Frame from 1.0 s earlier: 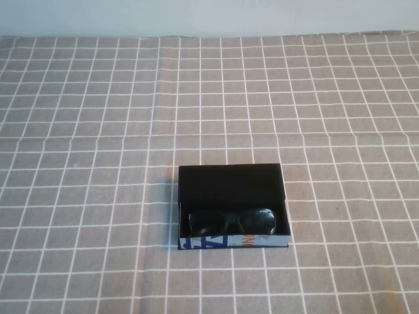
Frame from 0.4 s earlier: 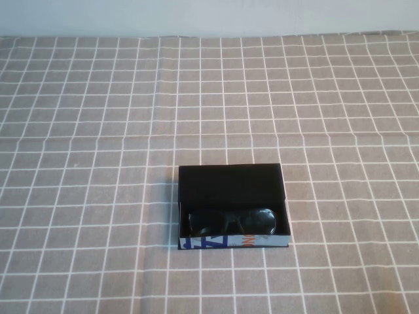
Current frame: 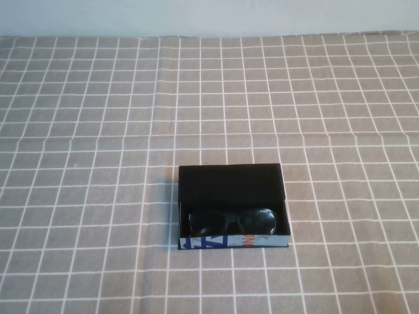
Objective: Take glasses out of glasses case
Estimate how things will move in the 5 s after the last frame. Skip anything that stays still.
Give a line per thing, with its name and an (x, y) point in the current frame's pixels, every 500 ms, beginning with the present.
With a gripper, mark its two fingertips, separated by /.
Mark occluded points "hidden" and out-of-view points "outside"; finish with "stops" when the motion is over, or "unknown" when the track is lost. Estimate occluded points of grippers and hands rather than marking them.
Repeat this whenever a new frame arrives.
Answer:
black-framed glasses: (232, 222) (232, 222) (232, 222) (232, 222) (232, 222) (232, 225) (234, 230) (235, 225) (242, 200) (301, 167) (349, 208)
robot's right gripper: outside outside outside outside (383, 189)/(383, 189) (266, 193)/(266, 193) (233, 222)/(232, 202) (231, 234)/(231, 217) (231, 198)/(232, 195) (299, 149)/(302, 148) (348, 207)/(352, 208)

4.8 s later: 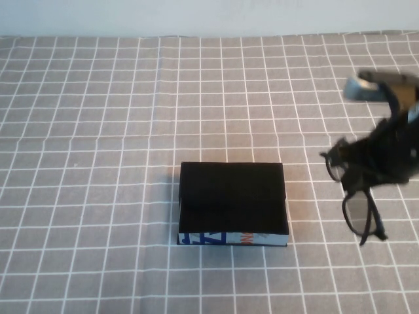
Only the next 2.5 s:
black-framed glasses: (354, 196) (342, 225) (340, 225) stops
robot's right gripper: (349, 183)/(353, 183) (338, 219)/(344, 220) (344, 169)/(359, 170) outside outside outside

